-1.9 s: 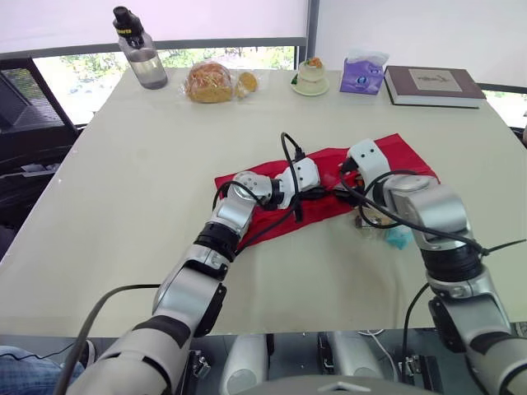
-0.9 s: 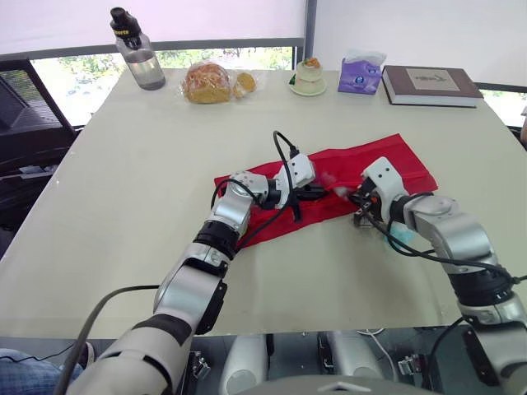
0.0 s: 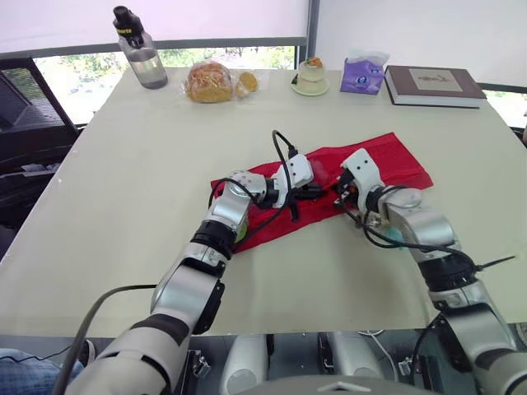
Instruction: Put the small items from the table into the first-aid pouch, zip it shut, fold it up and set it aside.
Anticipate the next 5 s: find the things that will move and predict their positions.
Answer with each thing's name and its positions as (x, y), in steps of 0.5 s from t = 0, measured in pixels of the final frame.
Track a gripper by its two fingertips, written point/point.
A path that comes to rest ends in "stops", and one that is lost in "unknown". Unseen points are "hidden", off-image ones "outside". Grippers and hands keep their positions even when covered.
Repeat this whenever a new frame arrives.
red first-aid pouch: (320, 191) (307, 190) (296, 187) (292, 183) (291, 181) (292, 180) (293, 179) (301, 180) (310, 181) stops
small white bottle: (319, 173) (302, 174) (290, 172) (286, 169) (286, 167) (289, 166) (291, 165) (299, 166) (307, 167) stops
small glass jar with cork: (370, 221) (370, 221) (370, 221) (370, 221) (370, 221) (371, 221) (371, 221) (355, 206) (339, 191) (328, 180) (329, 186)
green donut zipper charm: (235, 229) (210, 223) hidden hidden hidden hidden hidden hidden hidden hidden hidden
left gripper: (326, 191)/(326, 194) (303, 191)/(303, 195) (288, 188)/(288, 192) (285, 184)/(285, 188) (284, 183)/(284, 186) (287, 182)/(287, 186) (289, 182)/(289, 185) (299, 183)/(299, 187) (310, 185)/(310, 188) stops
right gripper: (330, 186)/(333, 183) (395, 191)/(397, 188) (471, 202)/(480, 179) (477, 215)/(490, 178) (437, 230)/(449, 191) (404, 228)/(410, 202) (371, 227)/(371, 214) (353, 211)/(356, 200) (335, 196)/(340, 186) (329, 188)/(333, 180) (321, 189)/(323, 185)

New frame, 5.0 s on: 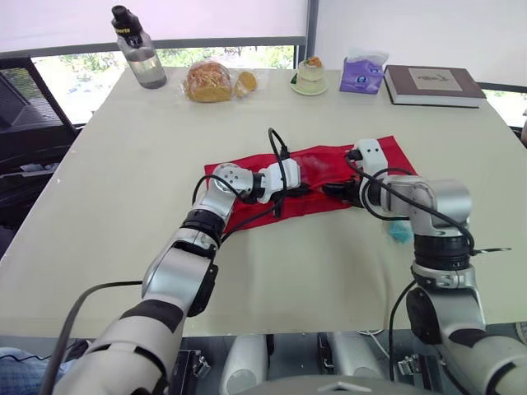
red first-aid pouch: (311, 182) (312, 182) (312, 182) (311, 183) (305, 187) (303, 189) (305, 190) (303, 192) (299, 194) (286, 192) (270, 190)
small white bottle: (305, 169) (304, 169) (304, 169) (301, 169) (298, 171) (296, 173) (296, 174) (295, 175) (289, 178) (270, 177) (252, 176)
light blue packet: (402, 224) (402, 224) (400, 224) hidden (409, 216) (409, 216) (408, 217) (408, 218) hidden (403, 220) (403, 220)
green donut zipper charm: hidden hidden hidden hidden (219, 230) (217, 229) (216, 229) (216, 233) (208, 234) (183, 221) (159, 208)
left gripper: (312, 188)/(312, 192) (310, 188)/(310, 192) (310, 188)/(310, 192) (308, 189)/(308, 192) (308, 189)/(308, 192) (308, 190)/(308, 193) (309, 191)/(309, 194) (309, 192)/(309, 196) (301, 196)/(301, 199) (279, 195)/(279, 198) (257, 194)/(257, 197)
right gripper: (321, 189)/(323, 185) (341, 206)/(343, 202) (337, 197)/(340, 194) (327, 184)/(330, 180) (325, 181)/(328, 178) (334, 190)/(337, 188) (330, 193)/(333, 190) (324, 185)/(327, 183) (337, 195)/(340, 192) (384, 210)/(390, 201) (449, 214)/(463, 188)

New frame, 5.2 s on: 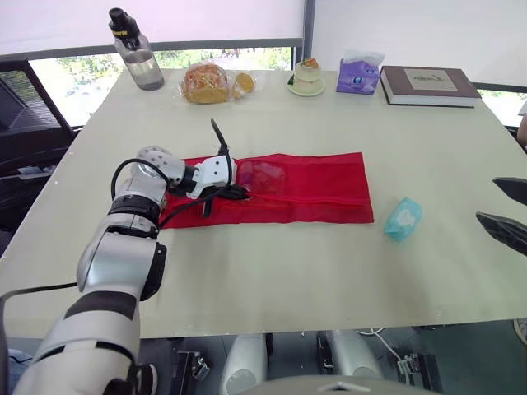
red first-aid pouch: (265, 189) (261, 183) (261, 183) (262, 183) (266, 182) (269, 182) (273, 182) (274, 182) (273, 182) (276, 182) (282, 183)
small white bottle: (246, 175) (245, 173) hidden hidden hidden hidden (258, 168) (260, 168) (260, 168) (262, 168) (268, 170)
light blue packet: (403, 220) (405, 220) (405, 220) (405, 220) (405, 220) (406, 220) (406, 219) (403, 218) (386, 220) (407, 195) (375, 216)
green donut zipper charm: (153, 205) (154, 188) (154, 188) (155, 189) (159, 190) (163, 192) (166, 193) (167, 193) (168, 193) (170, 192) (175, 192)
left gripper: (250, 194)/(250, 197) (249, 170)/(248, 200) (292, 171)/(292, 202) (328, 173)/(328, 202) (335, 176)/(335, 195) (342, 179)/(342, 188) (347, 181)/(347, 184) (348, 181)/(348, 184) (349, 180)/(349, 184) (351, 179)/(351, 182) (357, 184)/(357, 188)
right gripper: (476, 214)/(492, 179) (459, 223)/(471, 184) (449, 228)/(466, 189) (436, 231)/(460, 195) (420, 230)/(448, 205) (404, 229)/(437, 215) (396, 227)/(424, 220) (396, 225)/(410, 220) (386, 228)/(400, 224) (406, 204)/(422, 197) (375, 222)/(388, 215)

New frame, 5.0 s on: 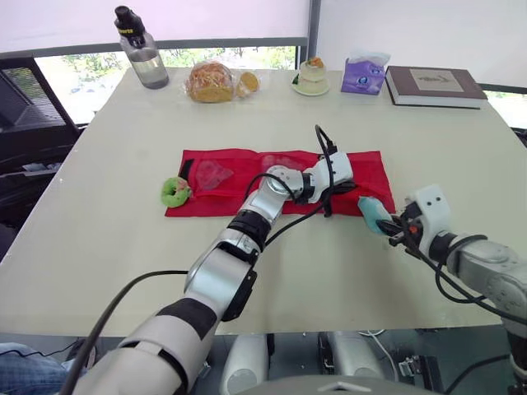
red first-aid pouch: (282, 183) (286, 185) (290, 188) (293, 189) (294, 190) (294, 190) (292, 191) (294, 191) (347, 197) (383, 202) (385, 202)
small white bottle: (268, 170) (273, 172) (277, 175) (279, 176) (280, 177) (280, 177) (278, 179) (281, 180) (331, 186) (365, 191) (366, 191)
small glass jar with cork: hidden hidden hidden hidden hidden hidden (294, 184) (298, 185) (350, 191) (385, 195) (386, 195)
light blue packet: (375, 216) (374, 204) (372, 193) (372, 184) (374, 179) (375, 175) (372, 175) (374, 176) (428, 181) (462, 187) (463, 188)
green donut zipper charm: (175, 192) (180, 195) (184, 198) (187, 200) (188, 200) (188, 201) (183, 204) hidden (277, 212) stops
left gripper: (357, 184)/(357, 188) (363, 185)/(363, 188) (369, 186)/(369, 189) (374, 186)/(375, 191) (375, 185)/(378, 196) (363, 185)/(367, 202) (295, 183)/(297, 213) (261, 179)/(265, 218) (259, 173)/(265, 215) (252, 171)/(263, 207) (251, 177)/(259, 191)
right gripper: (375, 222)/(388, 215) (374, 215)/(385, 208) (372, 208)/(382, 202) (374, 203)/(382, 198) (381, 201)/(387, 198) (386, 201)/(393, 199) (383, 205)/(404, 204) (396, 210)/(410, 208) (455, 214)/(460, 211) (481, 220)/(507, 215) (436, 224)/(470, 206)

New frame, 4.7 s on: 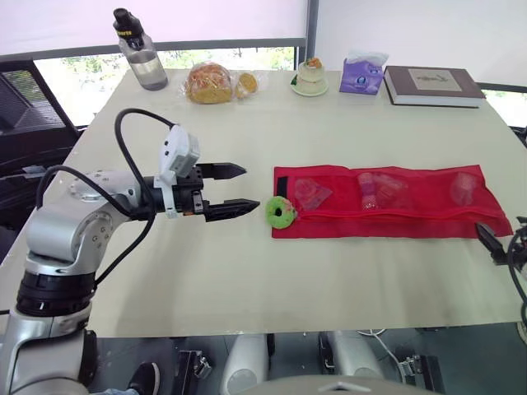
red first-aid pouch: (385, 202) (385, 202) (394, 206) (404, 209) (409, 211) (407, 211) (412, 214) (399, 208) (385, 201) (372, 195) (372, 192)
small white bottle: (366, 191) (366, 191) (378, 195) (389, 199) (394, 201) (391, 200) (399, 205) (384, 198) (370, 191) (356, 184) (354, 180)
light blue packet: (463, 188) (463, 188) hidden hidden hidden hidden hidden hidden hidden (443, 175) (441, 173)
green donut zipper charm: (280, 212) (280, 212) (291, 219) (302, 226) (308, 230) (306, 230) (314, 239) (302, 232) (290, 225) (278, 218) (281, 217)
left gripper: (247, 171)/(260, 203) (253, 180)/(258, 183) (273, 185)/(276, 189) (294, 190)/(294, 195) (302, 188)/(301, 192) (291, 173)/(292, 176) (325, 194)/(326, 198) (311, 190)/(311, 194) (297, 185)/(296, 190) (283, 181)/(282, 186) (283, 179)/(281, 184)
right gripper: (476, 223)/(516, 217) (409, 224)/(439, 199) (389, 221)/(416, 193) (368, 217)/(393, 187) (355, 215)/(379, 183) (353, 214)/(376, 182) (352, 214)/(376, 183) (324, 222)/(342, 188) (295, 230)/(308, 193) (266, 238)/(274, 198) (274, 230)/(280, 210)

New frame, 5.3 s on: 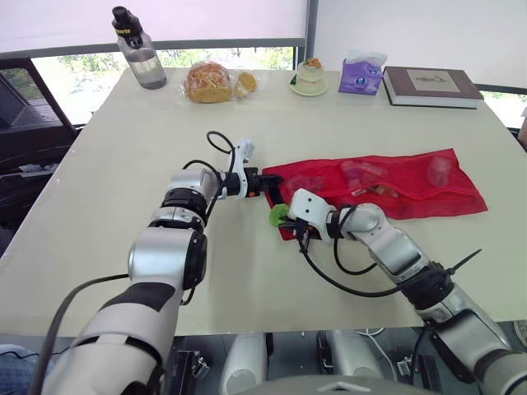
red first-aid pouch: (372, 191) (371, 187) (370, 184) (367, 185) (365, 186) (361, 187) (353, 189) (346, 192) (321, 182) (315, 181) (302, 184)
small white bottle: (352, 178) hidden hidden hidden hidden (343, 178) (338, 180) (333, 182) (307, 175) (299, 174) (287, 175)
small glass jar with cork: (382, 190) hidden hidden hidden hidden hidden hidden (352, 184) (326, 179) (317, 178) (306, 179)
light blue packet: (440, 171) (435, 168) (431, 166) (431, 166) (430, 165) (429, 165) (424, 166) (419, 167) (400, 172) (392, 172) (380, 170)
green donut zipper charm: (282, 216) (315, 199) (340, 185) (329, 184) (318, 182) (314, 182) (339, 187) (364, 192) (464, 186) (450, 198) (437, 197)
left gripper: (283, 178)/(281, 183) (281, 182)/(283, 190) (279, 187)/(285, 197) (283, 192)/(288, 200) (287, 197)/(291, 203) (288, 202)/(290, 207) (275, 206)/(274, 211) (261, 210)/(259, 215) (234, 193)/(231, 199) (225, 190)/(221, 197) (214, 201)/(211, 205)
right gripper: (278, 225)/(284, 216) (312, 201)/(317, 195) (336, 182)/(341, 177) (324, 180)/(330, 176) (312, 179)/(318, 175) (307, 179)/(314, 175) (334, 184)/(341, 180) (361, 189)/(368, 186) (458, 187)/(467, 184) (460, 185)/(478, 188) (426, 207)/(457, 212)

